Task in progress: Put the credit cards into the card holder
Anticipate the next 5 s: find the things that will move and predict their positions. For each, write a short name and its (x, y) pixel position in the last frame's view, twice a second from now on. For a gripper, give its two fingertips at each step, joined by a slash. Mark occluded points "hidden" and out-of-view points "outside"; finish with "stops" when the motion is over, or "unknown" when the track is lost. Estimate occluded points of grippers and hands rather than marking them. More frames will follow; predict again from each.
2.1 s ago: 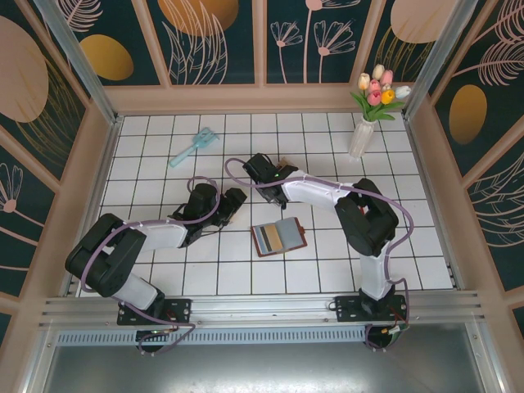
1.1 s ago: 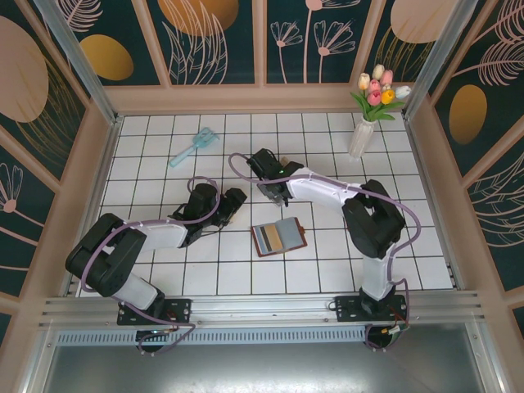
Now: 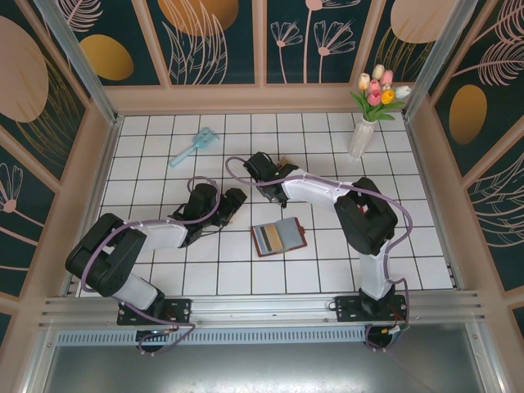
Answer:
black credit card: hidden hidden hidden (277, 159) (268, 167) (268, 171) (273, 227) (274, 234) stops
robot's left gripper: (236, 209)/(245, 197) (236, 209)/(245, 197) (236, 206)/(245, 194) (250, 184)/(256, 175) (259, 170)/(260, 166) (260, 171)/(260, 171) (268, 224)/(268, 224) (269, 235)/(269, 235) (270, 233)/(271, 233) (273, 233)/(273, 233) (268, 235)/(268, 235)
robot's right gripper: (278, 181)/(279, 181) (278, 178)/(278, 178) (276, 169)/(277, 169) (290, 155)/(291, 155) (279, 165)/(279, 165) (279, 168)/(281, 169) (302, 221)/(310, 223) (301, 224)/(308, 227) (299, 227)/(304, 229) stops

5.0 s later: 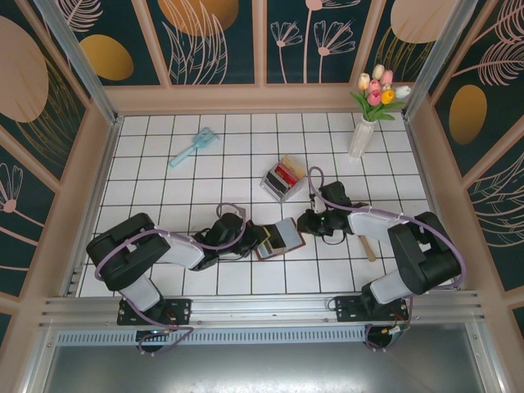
black credit card: (274, 237) (277, 236) (279, 237) (282, 236) (285, 235) (287, 234) (282, 235) stops
robot's left gripper: (268, 235)/(268, 234) (273, 233)/(273, 233) (272, 238)/(273, 237) (275, 236)/(278, 234) (276, 237)/(279, 235) (278, 235)/(286, 230) (265, 237)/(275, 233) (258, 235)/(263, 232) (257, 238)/(259, 237) (257, 237)/(258, 237) (253, 235)/(260, 232)
robot's right gripper: (298, 227)/(301, 228) (298, 226)/(302, 227) (298, 226)/(301, 227) (297, 226)/(300, 227) (296, 228)/(298, 229) (298, 228)/(300, 228) (300, 216)/(302, 216) (276, 229)/(276, 229) (267, 240)/(267, 240) (274, 235)/(274, 235) (280, 216)/(284, 216)

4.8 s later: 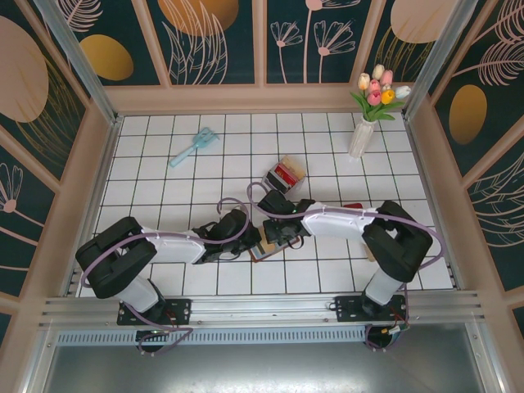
black credit card: (280, 233) (279, 232) (279, 232) (279, 231) (280, 231) (280, 230) (280, 230) (278, 229) (278, 230) (277, 231) (268, 230)
brown leather card holder: (271, 239) (270, 238) (271, 238) (272, 235) (272, 235) (272, 234) (272, 234) (271, 234) (269, 235) (269, 236) (259, 234)
robot's left gripper: (257, 237)/(258, 236) (243, 233)/(256, 226) (246, 246)/(256, 240) (255, 237)/(257, 237) (256, 237)/(257, 236) (253, 238)/(254, 238) (253, 238)/(254, 237) (252, 238)/(253, 237) (250, 239)/(251, 239) (250, 240)/(251, 240) (241, 238)/(242, 238)
robot's right gripper: (275, 232)/(275, 232) (292, 212)/(297, 212) (290, 227)/(295, 227) (290, 227)/(296, 227) (295, 222)/(300, 222) (298, 219)/(305, 219) (289, 227)/(298, 227) (301, 219)/(305, 219) (294, 217)/(300, 217) (284, 229)/(290, 229) (294, 221)/(301, 221)

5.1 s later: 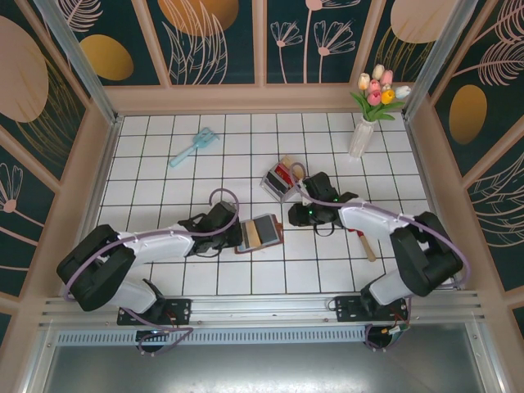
black credit card: (266, 229) (257, 233) (255, 235) (250, 237) (248, 234) (246, 231) (244, 230) (246, 228) (249, 228) (261, 230) (270, 232)
brown leather card holder: (257, 233) (246, 233) (245, 234) (240, 233) (238, 231) (236, 229) (234, 228) (236, 228) (240, 227) (253, 228) (260, 229)
robot's left gripper: (238, 236)/(239, 236) (230, 230)/(231, 231) (230, 229)/(232, 230) (226, 225)/(227, 226) (221, 221)/(222, 222) (221, 222)/(223, 222) (220, 221)/(221, 222) (222, 222)/(224, 223) (224, 221)/(225, 221) (235, 217)/(242, 218) (239, 224)/(240, 224)
robot's right gripper: (292, 218)/(298, 217) (270, 231)/(277, 225) (265, 241)/(271, 234) (259, 242)/(261, 240) (277, 240)/(277, 240) (263, 241)/(268, 233) (254, 238)/(258, 230) (263, 232)/(264, 229) (276, 231)/(282, 227) (261, 214)/(271, 214) (267, 223)/(282, 222)

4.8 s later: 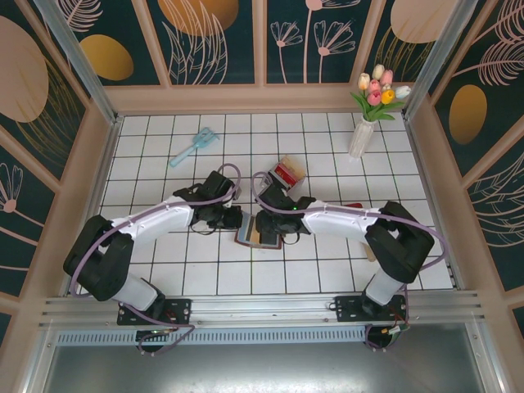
brown leather card holder: (260, 229) (261, 230) (262, 230) (266, 231) (271, 232) (269, 233) (269, 232) (270, 232) stops
robot's left gripper: (238, 223)/(240, 223) (239, 223)/(240, 223) (239, 223)/(240, 223) (257, 219)/(264, 219) (276, 229)/(284, 228) (270, 228)/(278, 225) (251, 221)/(259, 218) (254, 231)/(262, 229) (259, 231)/(266, 230) stops
robot's right gripper: (262, 223)/(276, 223) (272, 228)/(286, 227) (283, 225)/(284, 225) (285, 224)/(285, 224) (291, 223)/(291, 223) (287, 224)/(288, 224) (288, 221)/(288, 221) (286, 222)/(287, 222) (281, 224)/(285, 225) (281, 220)/(289, 223) (287, 225)/(290, 226)

